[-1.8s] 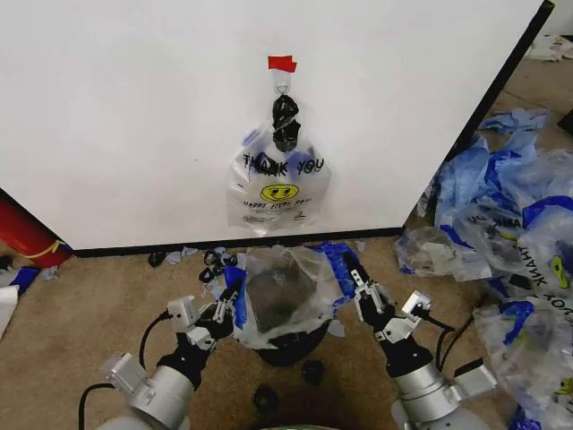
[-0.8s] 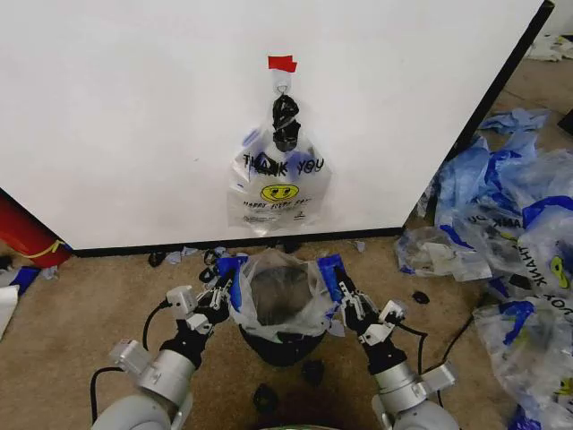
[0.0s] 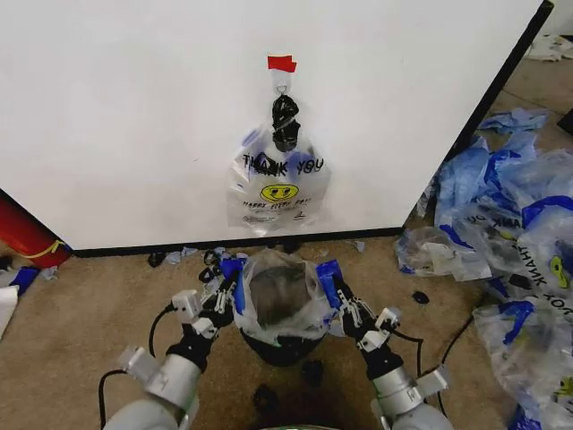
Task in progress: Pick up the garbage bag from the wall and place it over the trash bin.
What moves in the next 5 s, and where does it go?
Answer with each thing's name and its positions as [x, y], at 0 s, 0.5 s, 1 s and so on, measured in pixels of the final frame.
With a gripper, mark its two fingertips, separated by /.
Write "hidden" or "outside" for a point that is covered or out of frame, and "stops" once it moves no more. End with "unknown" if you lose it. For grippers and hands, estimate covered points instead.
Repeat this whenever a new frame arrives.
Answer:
clear garbage bag with blue handles: [281, 297] [285, 308] [287, 311] [290, 316] [292, 317] [291, 316] [290, 317] stops
robot's left gripper: [237, 270]/[237, 270] [238, 295]/[239, 295] [239, 304]/[239, 304] [239, 323]/[240, 323] [231, 325]/[232, 325] [229, 332]/[229, 332] [226, 333]/[226, 333] [231, 330]/[232, 330] [232, 342]/[232, 342] [225, 349]/[225, 349] [224, 342]/[224, 342]
robot's right gripper: [337, 275]/[337, 275] [345, 294]/[345, 294] [350, 308]/[350, 308] [351, 326]/[351, 326] [361, 324]/[361, 324] [360, 325]/[359, 325] [356, 326]/[355, 326] [354, 324]/[354, 324] [349, 335]/[348, 335] [355, 330]/[355, 331] [361, 321]/[360, 321]

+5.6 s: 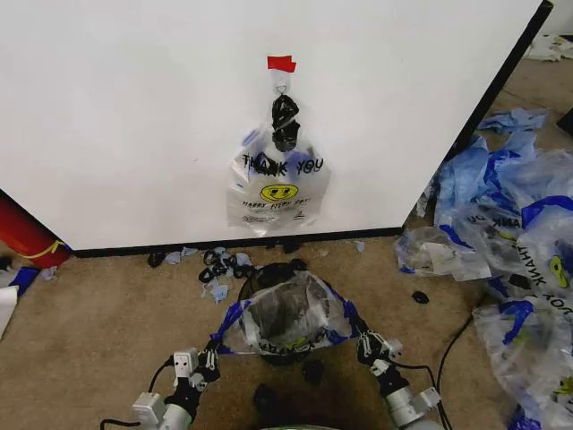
clear garbage bag with blue handles: [288, 317] [287, 320] [285, 320] [285, 321] [286, 321] [287, 321] [288, 321] [289, 321] [285, 327] [283, 330] [289, 322]
black trash bin: [286, 316] [286, 316] [286, 316] [286, 316] [286, 316] [286, 316] [288, 316] [289, 315] [285, 323] [283, 328] [289, 320]
robot's left gripper: [219, 333]/[219, 333] [215, 334]/[219, 334] [205, 333]/[229, 333] [197, 321]/[232, 321] [196, 314]/[231, 314] [201, 316]/[235, 315] [202, 320]/[236, 319] [201, 321]/[235, 320] [202, 321]/[235, 320] [202, 321]/[235, 319] [217, 288]/[250, 289]
robot's right gripper: [355, 313]/[355, 313] [358, 314]/[354, 315] [371, 311]/[352, 315] [378, 297]/[351, 305] [356, 296]/[325, 301] [368, 312]/[333, 310] [354, 319]/[327, 317] [340, 317]/[328, 316] [328, 316]/[320, 315] [329, 314]/[329, 314] [338, 302]/[338, 302]

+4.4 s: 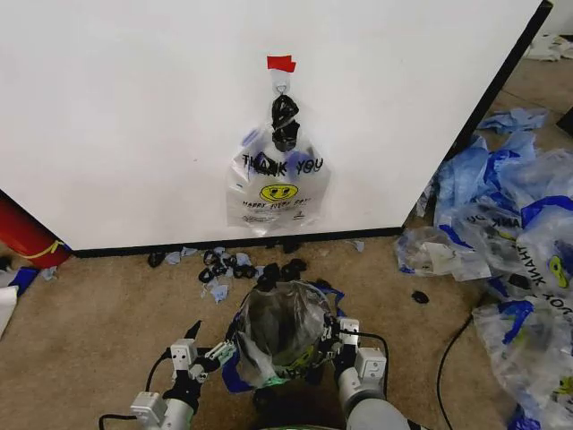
clear garbage bag with blue handles: [282, 331] [288, 323] [290, 317] [283, 317] [282, 315] [284, 318] [285, 317] [285, 316] [283, 306] stops
black trash bin: [282, 330] [288, 322] [291, 315] [283, 315] [281, 313] [281, 315] [282, 314] [284, 313] [284, 305] stops
robot's left gripper: [202, 322]/[235, 321] [212, 291]/[246, 291] [236, 279]/[268, 285] [241, 280]/[272, 287] [236, 279]/[267, 285] [231, 282]/[261, 288] [230, 285]/[260, 290] [228, 292]/[259, 297] [229, 304]/[259, 308] [226, 301]/[256, 305] [228, 305]/[258, 309]
robot's right gripper: [328, 315]/[327, 315] [339, 304]/[339, 304] [334, 295]/[333, 295] [321, 290]/[320, 290] [313, 283]/[313, 283] [318, 282]/[317, 282] [319, 292]/[319, 292] [319, 288]/[313, 290] [327, 277]/[309, 285] [343, 270]/[316, 272] [346, 308]/[311, 300]

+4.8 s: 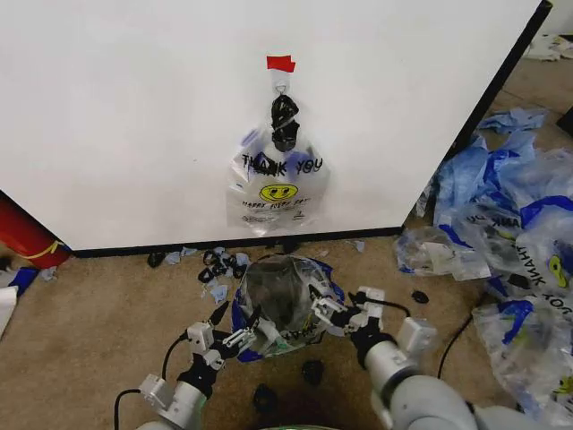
clear garbage bag with blue handles: [285, 306] [286, 309] [288, 312] [290, 314] [295, 314] [300, 314] [296, 317] [291, 320] stops
black trash bin: [285, 305] [286, 308] [288, 310] [290, 312] [295, 311] [299, 311] [295, 314] [290, 316] stops
robot's left gripper: [229, 303]/[259, 307] [227, 307]/[257, 310] [227, 309]/[257, 313] [227, 312]/[257, 316] [226, 306]/[256, 309] [229, 300]/[259, 304] [238, 290]/[267, 295] [249, 295]/[277, 302] [245, 297]/[273, 303] stops
robot's right gripper: [347, 292]/[314, 285] [342, 315]/[309, 306] [331, 316]/[309, 309] [330, 309]/[326, 308] [340, 295]/[340, 295] [336, 293]/[335, 293] [333, 296]/[332, 296] [326, 296]/[325, 296] stops

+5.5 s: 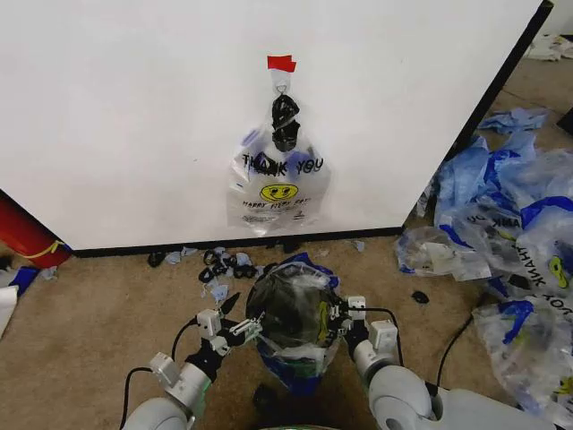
clear garbage bag with blue handles: [295, 321] [300, 308] [300, 299] [293, 300] [293, 300] [293, 295] [295, 295] [298, 297] stops
black trash bin: [293, 316] [298, 304] [298, 297] [290, 297] [290, 297] [290, 295] [291, 295] [293, 296] stops
robot's left gripper: [240, 295]/[267, 300] [243, 311]/[271, 317] [253, 327]/[280, 333] [258, 322]/[276, 326] [262, 322]/[266, 323] [262, 324]/[264, 324] [261, 316]/[265, 317] [252, 314]/[273, 318] [248, 316]/[276, 322] stops
robot's right gripper: [330, 295]/[330, 295] [336, 281]/[336, 281] [337, 273]/[336, 273] [329, 274]/[329, 274] [329, 277]/[329, 277] [329, 279]/[329, 279] [330, 278]/[330, 278] [331, 279]/[330, 279] [333, 277]/[333, 277] stops

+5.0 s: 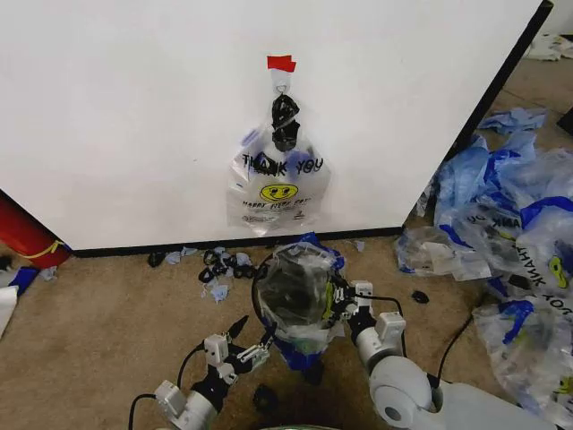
clear garbage bag with blue handles: [300, 300] [299, 301] [300, 297] [301, 296] [300, 297] [302, 286] [304, 281] [298, 283] [293, 284] [294, 286] [292, 290]
black trash bin: [295, 297] [295, 298] [297, 295] [298, 294] [298, 295] [300, 284] [302, 280] [296, 282] [291, 283] [292, 284] [291, 289]
robot's left gripper: [249, 318]/[276, 325] [247, 317]/[274, 324] [246, 313]/[273, 319] [244, 310]/[271, 316] [236, 300]/[263, 305] [242, 315]/[269, 321] [246, 314]/[272, 320] [250, 316]/[274, 321] [257, 317]/[272, 320] [261, 319]/[264, 319] [260, 322]/[263, 323]
robot's right gripper: [335, 275]/[334, 275] [334, 276]/[334, 276] [337, 273]/[336, 273] [338, 272]/[337, 272] [338, 273]/[338, 273] [342, 262]/[342, 262] [342, 259]/[342, 259] [336, 260]/[336, 260] [332, 262]/[331, 262] [334, 263]/[334, 263] [330, 269]/[330, 269]

